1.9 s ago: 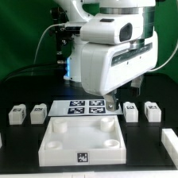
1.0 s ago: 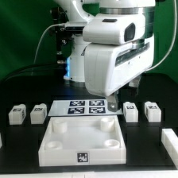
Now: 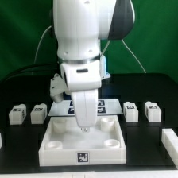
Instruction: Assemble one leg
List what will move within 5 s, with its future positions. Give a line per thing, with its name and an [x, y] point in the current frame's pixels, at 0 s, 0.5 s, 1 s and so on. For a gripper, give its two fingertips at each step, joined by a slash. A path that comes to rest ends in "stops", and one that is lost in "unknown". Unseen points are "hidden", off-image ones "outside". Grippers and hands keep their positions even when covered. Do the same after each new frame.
white square tabletop: [83, 140] [83, 140] [84, 143] [87, 143] [92, 146] [123, 151] [130, 152] stops
gripper: [86, 128]/[82, 114] [84, 133]/[81, 118] [83, 128]/[82, 123] [82, 126]/[82, 124] [82, 126]/[82, 125] [112, 135]/[111, 133] [124, 136]/[123, 134] [124, 140]/[122, 130] [124, 144]/[121, 127] [124, 144]/[120, 127] [134, 116]/[145, 104]

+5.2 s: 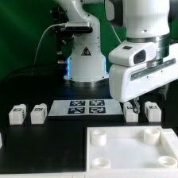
white table leg with tags: [153, 112] [153, 112] [153, 112] [153, 112] [153, 112] [154, 112] [155, 111] [156, 111] [156, 105] [158, 83] [161, 85]
gripper: [140, 112]/[158, 102] [148, 110]/[175, 106] [152, 108]/outside [149, 106]/[175, 103] [150, 109]/[176, 107] [146, 113]/[171, 110] [151, 112]/[165, 111] [153, 112]/[164, 111] [152, 110]/[164, 108] [152, 82]/[165, 79] [148, 84]/[162, 81]

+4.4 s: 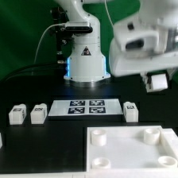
white table leg with tags: [157, 83] [160, 85] [164, 86] [168, 92] [176, 107] [174, 117] [168, 132] [168, 137] [169, 141] [168, 142] [166, 142]
gripper: [150, 88]/[163, 86] [152, 86]/[166, 83] [159, 70]/[175, 67] [156, 78]/[172, 75] [167, 100]/outside [165, 104]/outside [158, 120]/[175, 117] [160, 128]/[176, 125] [159, 131]/[175, 128] [157, 132]/[176, 129] [149, 134]/outside

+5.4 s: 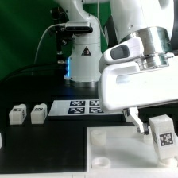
white table leg with tags: [164, 141] [164, 141] [165, 141] [167, 141] [169, 141] [170, 142] [170, 142] [170, 142] [169, 142] stops
gripper: [149, 134]/outside [148, 133]/outside [151, 130]/outside [157, 131]/outside [161, 129]/outside [162, 128]/outside [169, 126]/outside [165, 129]/[172, 135] [156, 126]/outside [150, 133]/outside [159, 132]/outside

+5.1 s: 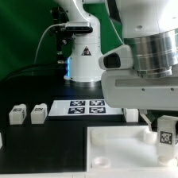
white table leg with tags: [168, 141] [171, 143] [172, 145] [173, 144] [173, 144] [172, 144] [171, 145] [169, 145] stops
gripper: [159, 131]/[176, 133] [165, 132]/[175, 139] [167, 133]/[170, 140] [162, 125]/outside [152, 132]/outside [153, 135]/outside [161, 133]/[176, 136] [168, 133]/[171, 141] [166, 132]/[173, 144] [159, 131]/outside [150, 138]/outside

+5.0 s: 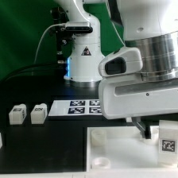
gripper: [150, 138]/outside [161, 136]/outside [162, 135]/[171, 141] [164, 133]/[174, 143] [155, 133]/outside [158, 137]/outside [161, 136]/[176, 139] [169, 133]/[176, 140] [159, 131]/outside [151, 135]/outside [153, 140]/outside

